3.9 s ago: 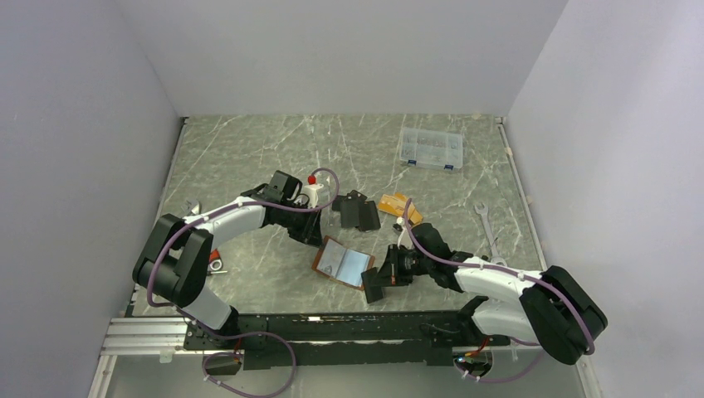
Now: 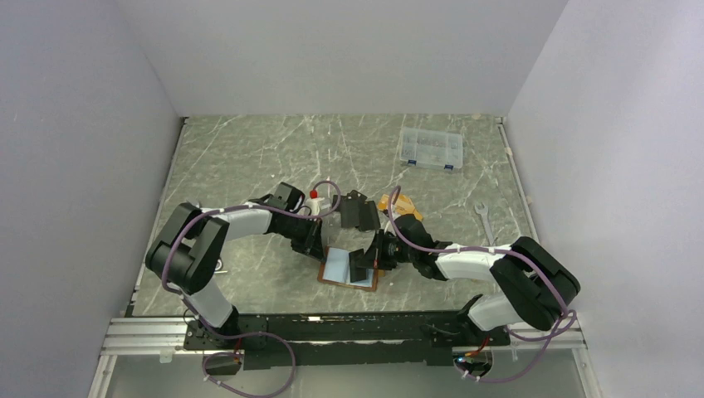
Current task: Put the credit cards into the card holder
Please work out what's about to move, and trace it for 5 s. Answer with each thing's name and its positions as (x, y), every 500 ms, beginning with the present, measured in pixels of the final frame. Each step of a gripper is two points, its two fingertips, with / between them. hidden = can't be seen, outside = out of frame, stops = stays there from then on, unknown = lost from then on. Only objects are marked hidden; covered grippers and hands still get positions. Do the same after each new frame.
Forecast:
black credit card: (357, 265) (355, 267) (356, 268) (358, 265) (359, 254) (353, 245) (347, 245) (347, 249) (345, 254) stops
robot's left gripper: (325, 260)/(325, 260) (313, 248)/(323, 250) (324, 251)/(332, 251) (334, 251)/(334, 251) (327, 240)/(327, 240) (323, 243)/(323, 243) stops
robot's right gripper: (357, 264)/(357, 264) (356, 266)/(356, 266) (356, 267)/(357, 267) (357, 267)/(358, 267) (363, 247)/(363, 247) (351, 244)/(352, 244) (348, 244)/(348, 244) (347, 247)/(347, 247) (344, 253)/(344, 254) (343, 255)/(343, 255) (349, 259)/(349, 259)

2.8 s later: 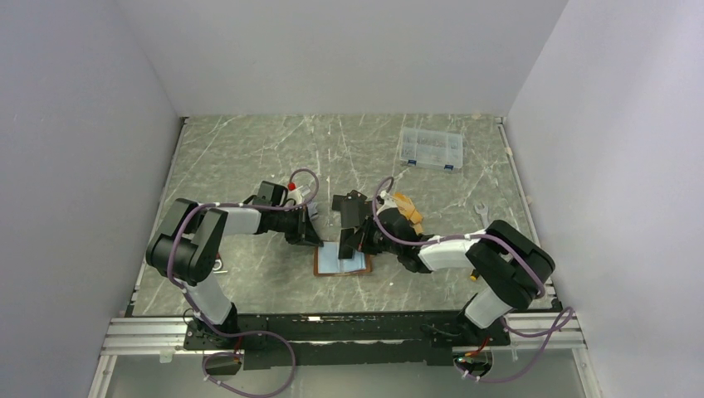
black credit card: (347, 244) (348, 247) (345, 253) stops
robot's right gripper: (347, 242)/(347, 242) (347, 246)/(347, 246) (345, 252)/(345, 253) (343, 255)/(343, 255) (347, 258)/(347, 258) (347, 260)/(347, 260) (345, 260)/(346, 260) (343, 259)/(345, 259) (344, 258)/(346, 258) (343, 257)/(344, 257) (336, 254)/(346, 258)

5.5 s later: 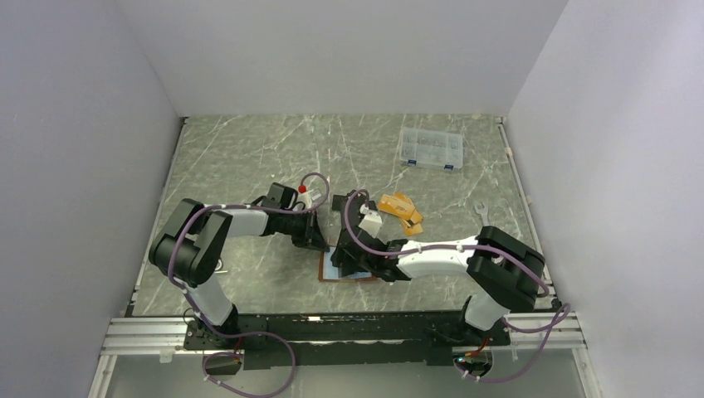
robot's right gripper: (335, 258)/(351, 261) (337, 260)/(356, 261) (346, 263)/(365, 263) (344, 270)/(363, 267) (341, 273)/(361, 267) (350, 268)/(369, 265) (359, 254)/(372, 253) (357, 256)/(364, 255) (353, 262)/(359, 261) (352, 262)/(355, 262) (343, 263)/(346, 262)

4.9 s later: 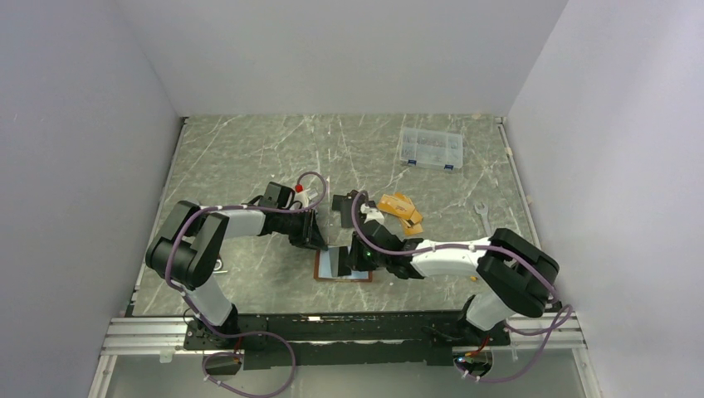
brown card holder with blue sleeves: (343, 264) (338, 266) (336, 270) stops
black credit card: (340, 261) (334, 262) (328, 265) (322, 264) stops
robot's left gripper: (324, 248)/(327, 248) (324, 249)/(328, 248) (325, 249)/(328, 248) (326, 249)/(328, 249) (325, 249)/(328, 248) (324, 250)/(327, 249) (324, 249)/(328, 249) (318, 223)/(333, 225) (348, 178)/(362, 183) (375, 183)/(386, 193) (379, 189)/(389, 199)
robot's right gripper: (346, 262)/(349, 262) (337, 267)/(340, 266) (326, 272)/(333, 269) (314, 260)/(324, 256) (327, 266)/(333, 264) (333, 268)/(335, 268) (325, 269)/(327, 268) (358, 224)/(370, 223) (406, 197)/(423, 203) (404, 195)/(418, 201) (410, 210)/(421, 216)

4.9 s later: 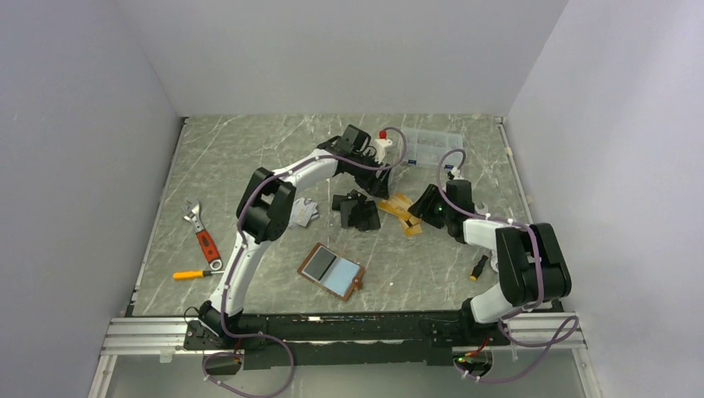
robot's left gripper: (379, 189)/(389, 198) (383, 196)/(393, 203) (390, 203)/(399, 210) (373, 191)/(382, 198) (386, 202)/(394, 211) (382, 205)/(391, 212) (390, 205)/(399, 213) (397, 210)/(405, 219) (385, 211)/(395, 219) (389, 215)/(400, 217) (394, 215)/(400, 216)
robot's right gripper: (410, 209)/(421, 215) (411, 214)/(421, 220) (414, 206)/(427, 214) (406, 201)/(419, 209) (405, 219)/(416, 227) (409, 208)/(421, 216) (408, 210)/(420, 217) (410, 214)/(420, 222) (412, 221)/(421, 228) stops

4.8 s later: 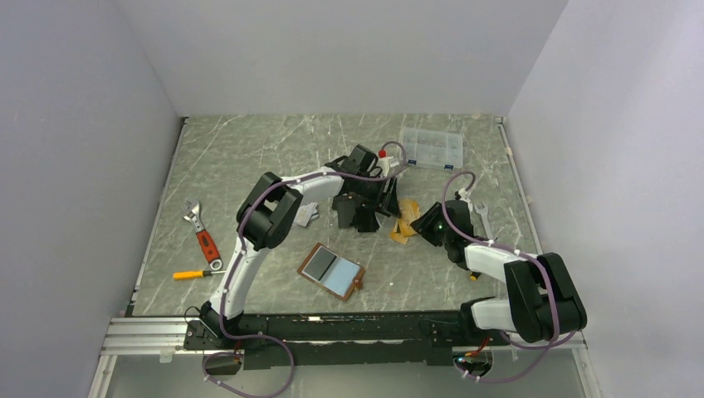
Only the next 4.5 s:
robot's right gripper: (412, 224)/(419, 229) (414, 228)/(421, 234) (412, 215)/(415, 217) (406, 218)/(407, 219) (404, 213)/(406, 214) (409, 218)/(411, 219) (400, 219)/(402, 220) (412, 215)/(415, 217) stops

